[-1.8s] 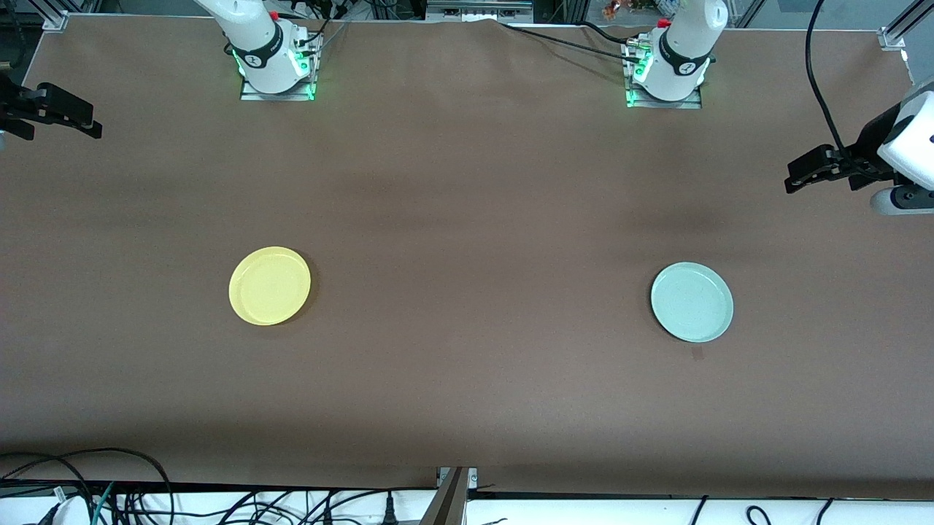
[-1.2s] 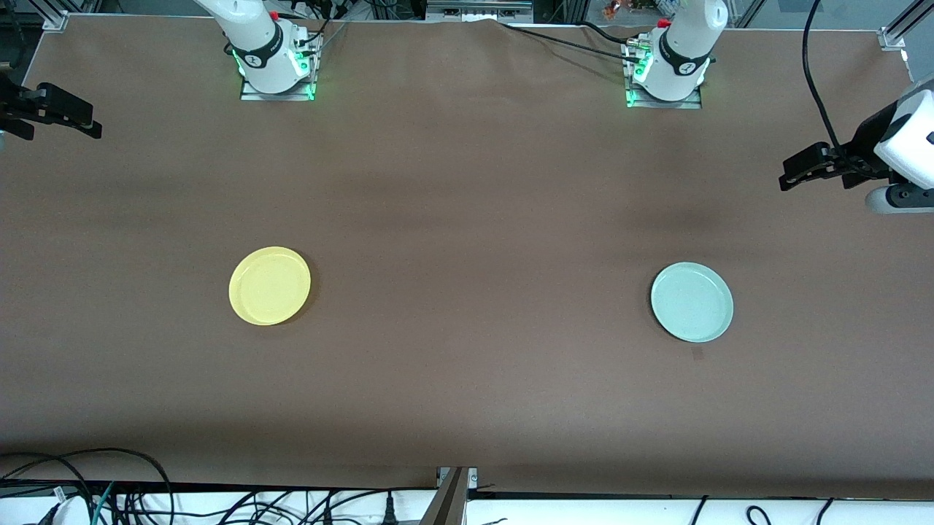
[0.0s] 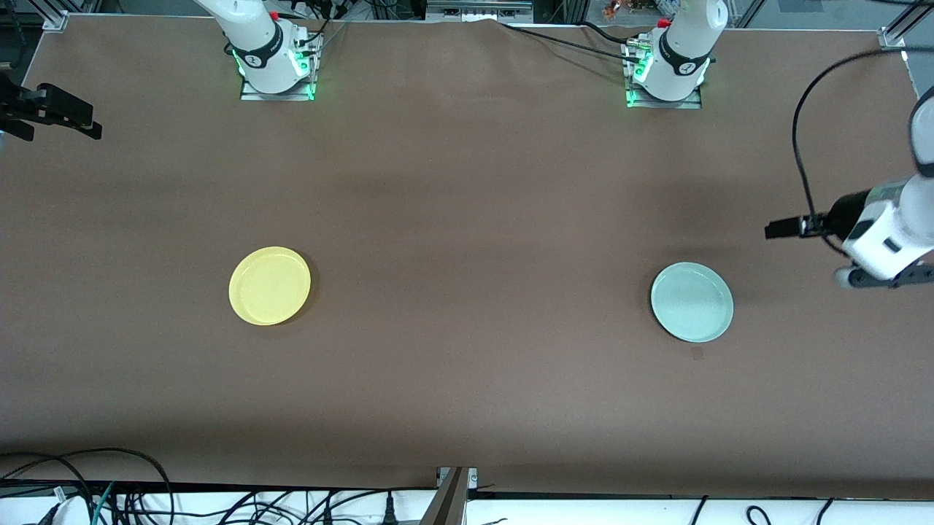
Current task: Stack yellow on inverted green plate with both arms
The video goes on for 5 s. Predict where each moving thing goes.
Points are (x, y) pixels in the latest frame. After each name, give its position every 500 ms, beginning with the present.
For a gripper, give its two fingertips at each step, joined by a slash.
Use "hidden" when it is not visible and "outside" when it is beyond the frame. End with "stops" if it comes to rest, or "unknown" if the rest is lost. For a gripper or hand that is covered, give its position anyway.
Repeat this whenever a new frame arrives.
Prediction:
green plate: (692, 302) (692, 302) (692, 302) (692, 302) (691, 301) (677, 284) (644, 267) (595, 255) (595, 252) (557, 257) (546, 253)
robot's left gripper: (768, 232)/(817, 228) (748, 285)/(790, 292) (725, 299)/(761, 313) (709, 309)/(741, 329) (720, 315)/(732, 324) (709, 310)/(710, 311) (675, 295)/(675, 296) (622, 270)/(623, 270) (622, 268)/(623, 269) (577, 254)/(578, 255) (556, 246)/(557, 246)
robot's right gripper: (34, 134)/(96, 133) (35, 134)/(97, 133) (36, 134)/(98, 133) (36, 134)/(98, 133) (36, 135)/(98, 133) (36, 134)/(98, 133) (38, 137)/(100, 136) (39, 151)/(100, 152) (56, 184)/(113, 186) (107, 225)/(153, 228) (157, 252)/(194, 256)

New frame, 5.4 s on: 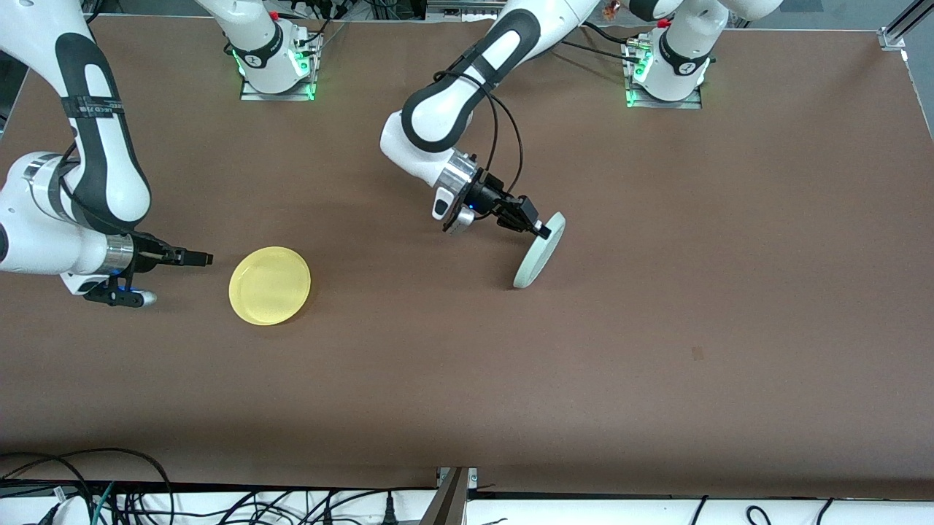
green plate: (539, 251) (528, 247) (510, 242) (492, 246) (490, 252) (492, 252) (492, 252) (492, 252) (492, 252) (492, 252) hidden
yellow plate: (270, 286) (270, 286) (270, 286) (270, 286) (268, 286) (284, 287) (312, 289) (398, 282) (469, 265) (489, 256) (492, 255)
robot's left gripper: (549, 235)/(549, 235) (536, 229)/(536, 229) (510, 228)/(520, 224) (460, 227)/(494, 221) (436, 257)/(477, 247) (504, 282)/(549, 264) (600, 297)/(652, 287) (737, 268)/(794, 266) (744, 204)/(803, 204) (753, 191)/(811, 190) (768, 202)/(827, 199)
robot's right gripper: (173, 254)/(208, 260) (194, 263)/(225, 271) (204, 273)/(234, 281) (215, 274)/(243, 281) (226, 277)/(240, 280) (233, 280)/(234, 280) (275, 283)/(276, 283) (362, 275)/(363, 275) (442, 248)/(443, 248) (456, 245)/(456, 246) (457, 245)/(458, 245)

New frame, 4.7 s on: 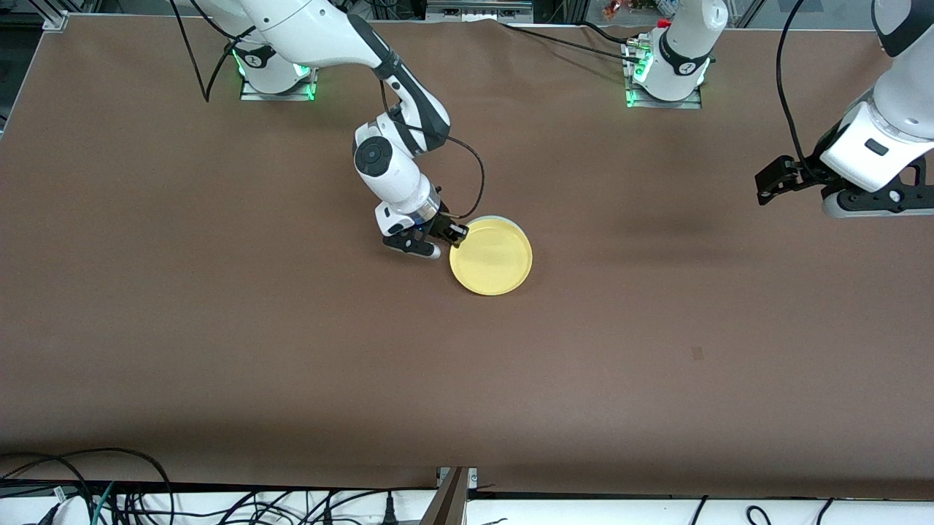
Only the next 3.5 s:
robot's right gripper: (456, 245)/(457, 246) (459, 243)/(460, 243) (455, 235)/(456, 235) (453, 234)/(456, 234) (420, 241)/(450, 248) (293, 256)/(339, 258) (180, 241)/(230, 241) (46, 177)/(104, 179)

